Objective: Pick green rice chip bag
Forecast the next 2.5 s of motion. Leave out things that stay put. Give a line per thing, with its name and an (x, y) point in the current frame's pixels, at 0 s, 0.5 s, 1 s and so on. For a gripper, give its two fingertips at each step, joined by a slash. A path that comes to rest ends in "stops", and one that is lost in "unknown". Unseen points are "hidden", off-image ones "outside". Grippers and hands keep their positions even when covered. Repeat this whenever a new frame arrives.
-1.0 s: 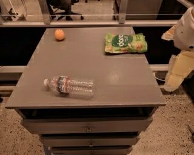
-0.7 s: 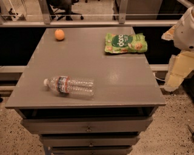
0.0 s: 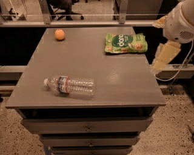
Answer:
robot gripper: (154, 72)/(154, 25) (138, 61)/(143, 21) (127, 56)/(135, 22) (122, 53)/(131, 26) (121, 51)/(129, 32) (122, 50)/(128, 36)

